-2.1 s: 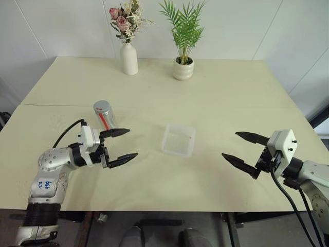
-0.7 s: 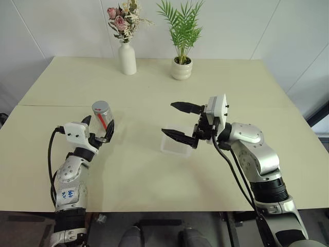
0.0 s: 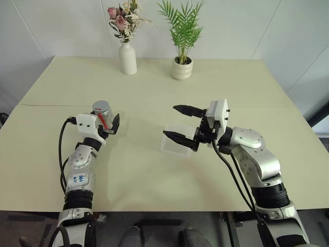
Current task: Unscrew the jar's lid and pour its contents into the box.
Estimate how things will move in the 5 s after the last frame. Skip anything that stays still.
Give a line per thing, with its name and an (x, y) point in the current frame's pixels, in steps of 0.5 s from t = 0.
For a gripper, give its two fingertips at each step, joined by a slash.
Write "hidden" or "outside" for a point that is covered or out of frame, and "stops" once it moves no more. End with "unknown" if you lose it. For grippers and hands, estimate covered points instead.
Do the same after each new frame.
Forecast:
silver jar with red stripe: (104, 117) (104, 117) (113, 118) (125, 120) (137, 122) (154, 129) (154, 130) (155, 133) (156, 149) (157, 155) (158, 152)
gray lid with red mark: (101, 107) (101, 107) (110, 107) (122, 108) (135, 109) (152, 115) (153, 116) (154, 119) (157, 134) (159, 141) (160, 138)
left gripper: (95, 110)/(119, 113) (95, 105)/(119, 109) (105, 105)/(127, 111) (117, 105)/(136, 113) (131, 106)/(146, 117) (149, 111)/(163, 125) (150, 113)/(164, 126) (151, 115)/(163, 131) (158, 129)/(164, 151) (161, 135)/(166, 159) (161, 133)/(167, 155)
right gripper: (173, 107)/(163, 131) (174, 109)/(163, 132) (174, 108)/(162, 130) (173, 105)/(161, 127) (170, 103)/(156, 124) (153, 103)/(137, 123) (154, 103)/(139, 120) (150, 108)/(141, 123) (147, 124)/(147, 145) (146, 131)/(151, 156) (141, 126)/(149, 157)

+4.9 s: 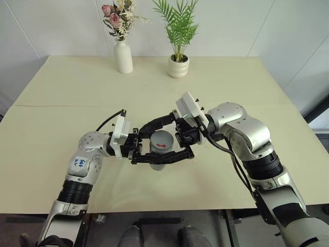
silver jar with red stripe: (159, 154) (155, 144) (154, 142) (156, 143) (155, 148) stops
gray lid with red mark: (161, 140) (154, 129) (152, 127) (155, 128) (154, 133) stops
left gripper: (162, 135)/(168, 157) (154, 123)/(164, 144) (152, 122)/(163, 141) (154, 123)/(164, 144) (154, 129)/(163, 149) stops
right gripper: (139, 131)/(149, 163) (152, 105)/(148, 134) (155, 107)/(147, 133) (149, 112)/(141, 138) (154, 113)/(148, 139) (166, 109)/(160, 134) (158, 111)/(154, 137) (146, 114)/(141, 141) (154, 114)/(149, 139) (174, 111)/(169, 135) (159, 109)/(155, 134)

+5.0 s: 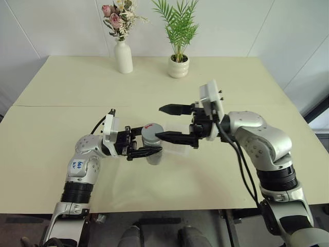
right gripper: (159, 109)/(155, 134) (143, 116)/(138, 142) (142, 116)/(136, 142) (147, 116)/(141, 140) (151, 117)/(146, 142) (153, 119)/(149, 144) (154, 121)/(152, 147) (153, 122)/(152, 149) (147, 121)/(144, 147) (146, 121)/(143, 147) (145, 123)/(142, 142)

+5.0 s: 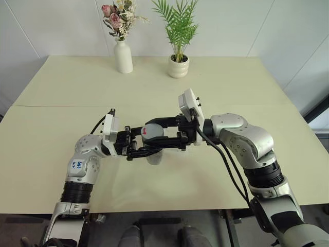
silver jar with red stripe: (153, 148) (152, 149) (148, 144) (149, 140) (149, 136) (144, 128) (153, 123) (157, 120) (169, 111) (184, 108) (199, 104)
gray lid with red mark: (152, 133) (166, 110) (222, 122) (236, 135) (232, 146) (232, 146) (235, 146) (236, 147) (237, 147) stops
left gripper: (154, 129)/(162, 148) (154, 132)/(162, 152) (150, 127)/(158, 147) (149, 123)/(158, 143) (149, 119)/(158, 137) (143, 112)/(154, 130) (154, 109)/(162, 126) (159, 105)/(167, 123) (169, 100)/(179, 116) (180, 102)/(195, 111) (192, 104)/(210, 107)
right gripper: (145, 123)/(142, 142) (160, 101)/(157, 119) (219, 116)/(211, 126) (238, 129)/(225, 135) (239, 140)/(221, 146) (237, 109)/(224, 128) (213, 117)/(205, 138) (217, 121)/(207, 141) (220, 119)/(209, 137) (225, 115)/(212, 131) (230, 111)/(214, 124)

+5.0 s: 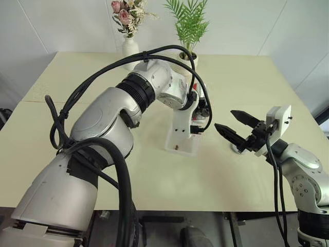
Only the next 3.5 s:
silver jar with red stripe: (199, 104) (180, 101) (145, 94) (109, 102) (105, 114) (103, 117) (105, 119) (105, 120)
gray lid with red mark: (239, 147) (239, 147) (230, 143) (232, 145) (233, 145) stops
small brown pellet: hidden (186, 135) (178, 133) (180, 134) stops
left gripper: (192, 104)/(210, 107) (179, 93)/(185, 111) (143, 79)/(156, 88) (98, 91)/(116, 93) (94, 103)/(113, 105) (91, 107)/(114, 109) (92, 101)/(112, 110) (89, 96)/(108, 117)
right gripper: (230, 111)/(214, 124) (230, 107)/(215, 121) (211, 119)/(204, 142) (212, 127)/(206, 148) (212, 128)/(206, 149) (212, 129)/(206, 150) (211, 129)/(205, 150) (215, 131)/(209, 152)

